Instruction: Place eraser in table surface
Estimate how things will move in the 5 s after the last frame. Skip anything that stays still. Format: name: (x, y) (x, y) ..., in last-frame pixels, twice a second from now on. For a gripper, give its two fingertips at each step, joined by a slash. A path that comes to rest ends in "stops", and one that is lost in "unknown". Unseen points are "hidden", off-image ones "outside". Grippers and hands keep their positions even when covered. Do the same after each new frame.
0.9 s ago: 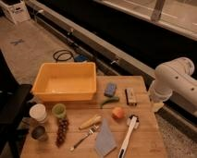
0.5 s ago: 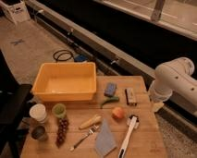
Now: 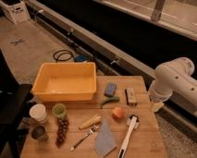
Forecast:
robot's right gripper: (153, 112)/(148, 94) (153, 112)/(148, 94) (153, 112)/(148, 94) (153, 112)/(148, 94) (152, 107)/(140, 91) (150, 99)/(133, 88) (143, 102)/(128, 91) (142, 103)/(127, 92) (142, 103)/(127, 92) (144, 103)/(129, 91) (155, 107)/(141, 94)

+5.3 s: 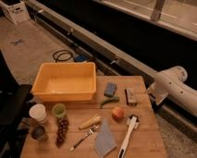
whiteboard eraser: (131, 97) (131, 97) (131, 97) (131, 97) (131, 97) (131, 97) (131, 97) (131, 94) (132, 92) (132, 94) (132, 95)
robot's right gripper: (158, 105)/(144, 93) (156, 101)/(143, 90) (153, 98)/(139, 88) (142, 95)/(127, 88) (139, 97)/(125, 91) (138, 99)/(123, 95) (134, 101)/(126, 99) (131, 98)/(130, 97) (132, 93)/(131, 92) (133, 97)/(131, 96) (138, 100)/(127, 96)

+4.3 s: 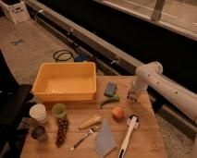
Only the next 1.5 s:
whiteboard eraser: (132, 93) (132, 95) (132, 96) (132, 98)
robot's right gripper: (133, 94)/(131, 94) (136, 99)/(129, 96) (139, 101)/(125, 95) (139, 101)/(125, 95)

